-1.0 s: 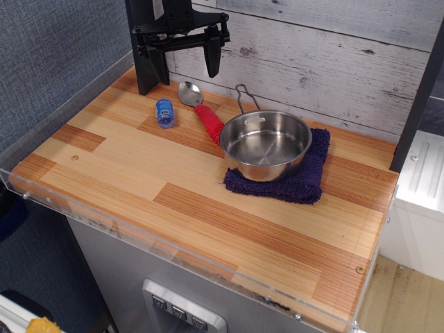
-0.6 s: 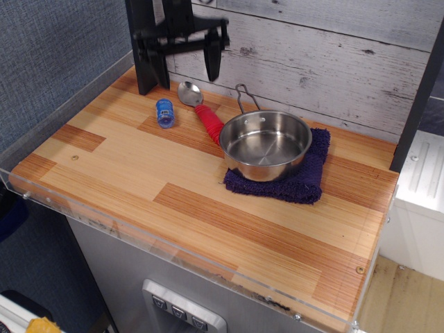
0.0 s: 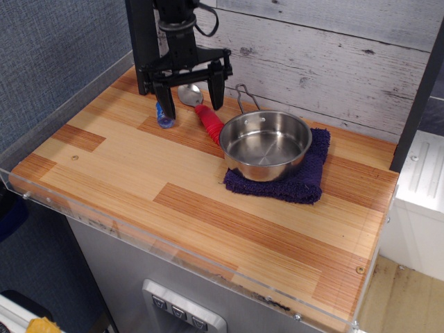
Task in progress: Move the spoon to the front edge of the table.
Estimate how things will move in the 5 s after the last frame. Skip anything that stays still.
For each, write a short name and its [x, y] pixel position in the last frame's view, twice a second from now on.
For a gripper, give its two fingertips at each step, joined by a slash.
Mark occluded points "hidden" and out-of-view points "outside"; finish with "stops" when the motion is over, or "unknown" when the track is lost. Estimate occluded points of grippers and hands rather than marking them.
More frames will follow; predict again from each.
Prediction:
spoon with red handle: [204, 114] [204, 114] [204, 114] [209, 113] [218, 111] [209, 97] [191, 76] [146, 80] [109, 92] [105, 122] [104, 146]
small blue bottle: [165, 113] [165, 113] [162, 113] [173, 113] [184, 111] [191, 111] [194, 110] stops
black robot gripper: [171, 119]/[217, 110] [178, 125]/[222, 115] [189, 136]/[234, 126] [202, 134]/[229, 128] [213, 133]/[239, 126] [206, 118]/[232, 111] [192, 96]/[219, 89] [147, 102]/[174, 93] [109, 117]/[138, 108] [108, 146]/[135, 135] [107, 169]/[133, 158]

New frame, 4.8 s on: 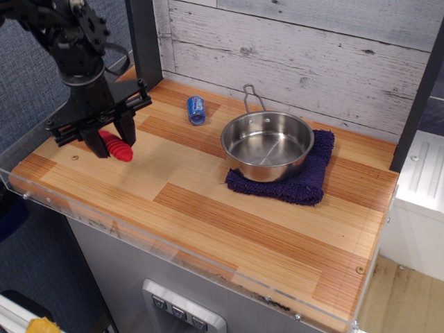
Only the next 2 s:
spoon with red handle: [100, 134] [109, 164] [109, 173] stops
black robot gripper: [104, 157]/[130, 146] [110, 187]/[137, 176] [107, 195]/[148, 178] [110, 183]/[160, 164] [117, 136]/[171, 120]

